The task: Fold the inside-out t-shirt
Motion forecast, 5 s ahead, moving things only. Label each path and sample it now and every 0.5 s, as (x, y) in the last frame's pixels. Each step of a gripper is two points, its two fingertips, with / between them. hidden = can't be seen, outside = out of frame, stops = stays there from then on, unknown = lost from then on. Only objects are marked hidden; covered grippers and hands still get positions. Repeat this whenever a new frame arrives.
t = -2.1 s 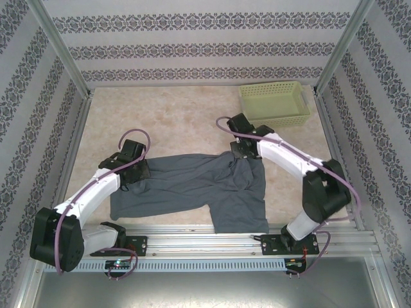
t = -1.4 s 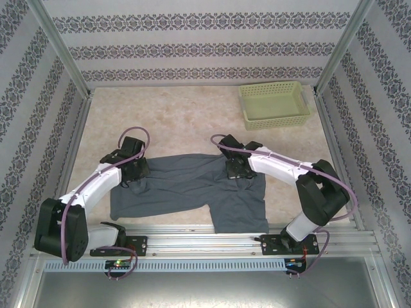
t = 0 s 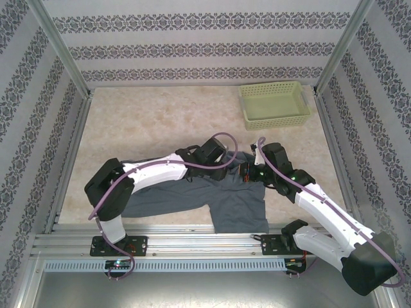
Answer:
robot's left gripper: (216, 169)/(223, 171) (214, 161)/(214, 161) (219, 164)/(219, 164) (218, 159)/(218, 159) (208, 149)/(208, 149) (203, 163)/(211, 164) (208, 169)/(216, 169) (211, 170)/(218, 169) (216, 168)/(222, 167) (210, 178)/(210, 178) (214, 177)/(214, 177)
robot's right gripper: (240, 168)/(240, 168) (249, 169)/(252, 169) (234, 170)/(244, 169) (226, 171)/(228, 171) (231, 192)/(231, 192) (231, 180)/(239, 178) (224, 168)/(231, 168) (229, 166)/(230, 166) (230, 169)/(230, 169) (236, 166)/(239, 167) (226, 170)/(235, 169)

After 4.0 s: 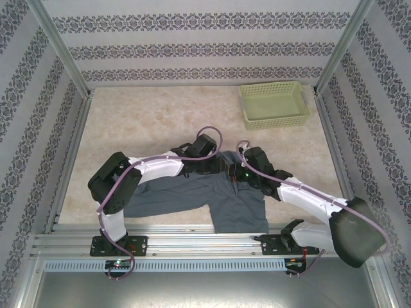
robot's left gripper: (216, 168)/(222, 167) (210, 178)/(210, 178) (214, 177)/(214, 177) (217, 177)/(217, 177) (216, 177)/(216, 177) (217, 170)/(217, 170) (204, 167)/(211, 169) (215, 172)/(223, 177) (223, 172)/(223, 172) stops
robot's right gripper: (230, 169)/(230, 169) (236, 166)/(239, 167) (226, 169)/(235, 169) (222, 168)/(231, 168) (226, 166)/(226, 166) (236, 170)/(236, 170) (239, 164)/(239, 164) (240, 164)/(240, 164) (245, 162)/(254, 164) (233, 176)/(241, 177) (235, 166)/(243, 167)

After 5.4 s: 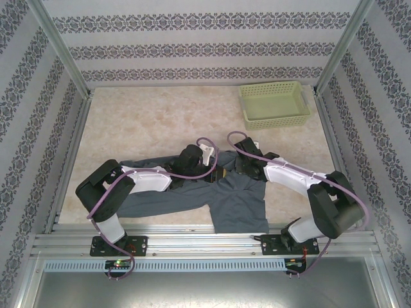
robot's left gripper: (225, 172)/(225, 172) (221, 167)/(221, 167) (220, 162)/(220, 162) (220, 163)/(220, 163) (223, 167)/(223, 167) (224, 167)/(224, 167) (223, 166)/(223, 166) (223, 166)/(223, 166) (217, 164)/(220, 165) (164, 159)/(179, 160) (149, 174)/(167, 175)
robot's right gripper: (240, 165)/(246, 166) (244, 164)/(244, 164) (252, 169)/(252, 169) (261, 172)/(261, 172) (252, 171)/(259, 173) (227, 173)/(235, 172) (224, 171)/(230, 168) (227, 169)/(229, 167) (236, 164)/(236, 164) (237, 151)/(237, 151) (239, 154)/(239, 154)

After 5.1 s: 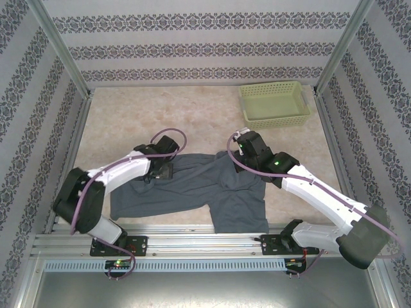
dark grey t-shirt: (196, 187) (197, 187) (197, 187) (198, 186) (198, 186) (198, 186) (198, 186) (198, 184) (201, 171) (204, 158) (208, 143)
robot's left gripper: (147, 171)/(165, 173) (126, 171)/(134, 169) (130, 172)/(132, 172) (130, 173)/(140, 170) (137, 169)/(137, 169) (135, 170)/(144, 168) (137, 172)/(144, 170) (142, 153)/(142, 153) (113, 104)/(113, 104) (115, 119)/(115, 119) (102, 81)/(102, 81)
robot's right gripper: (239, 153)/(239, 153) (251, 152)/(251, 152) (254, 152)/(254, 152) (259, 152)/(259, 152) (259, 152)/(259, 151) (259, 151)/(259, 151) (259, 150)/(259, 150) (259, 147)/(259, 147) (277, 111)/(278, 111) (274, 110)/(274, 110) (312, 92)/(312, 92)

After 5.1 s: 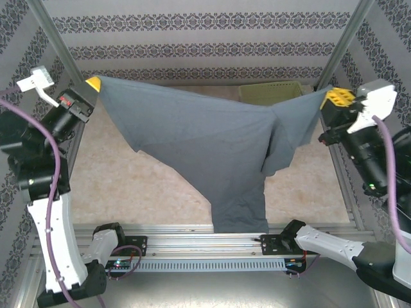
dark grey t-shirt: (209, 141) (195, 151) (184, 166) (183, 167) (184, 167) (184, 167) (184, 167) (184, 167) (184, 167) (180, 164) (180, 165)
robot's left gripper: (97, 79)/(97, 79) (85, 94)/(85, 94) (110, 124)/(111, 123) (109, 122)/(111, 120) (113, 131)/(122, 124) (117, 126)/(125, 121) (120, 120)/(123, 118) (116, 124)/(124, 119) (122, 123)/(122, 123) (112, 105)/(112, 105) (109, 108)/(109, 108)
robot's right gripper: (326, 90)/(326, 90) (263, 69)/(263, 68) (216, 82)/(216, 81) (203, 88)/(212, 80) (215, 102)/(228, 98) (218, 117)/(230, 114) (220, 120)/(232, 118) (223, 123)/(236, 121) (225, 124)/(238, 123) (225, 123)/(236, 123) (227, 132)/(228, 132)

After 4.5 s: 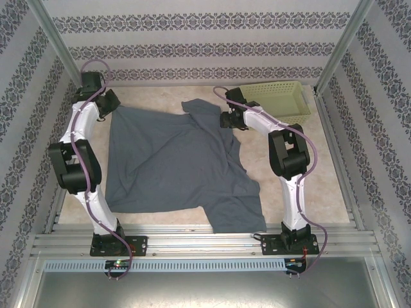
dark grey t-shirt: (180, 164) (180, 165) (180, 172) (179, 175) stops
robot's left gripper: (112, 105)/(112, 105) (109, 107)/(109, 107) (108, 136)/(108, 136) (102, 131)/(102, 131) (102, 130)/(102, 130) (102, 130)/(102, 130) (102, 131)/(102, 131) (102, 131)/(102, 131) (102, 127)/(102, 127) stops
robot's right gripper: (225, 123)/(236, 123) (227, 132)/(227, 132) (199, 175)/(203, 172) (222, 143)/(233, 143) (217, 143)/(222, 144) (206, 134)/(207, 134) (211, 140)/(220, 137) (216, 140)/(226, 144) (215, 136)/(215, 136) (218, 133)/(221, 134) (210, 135)/(216, 136)

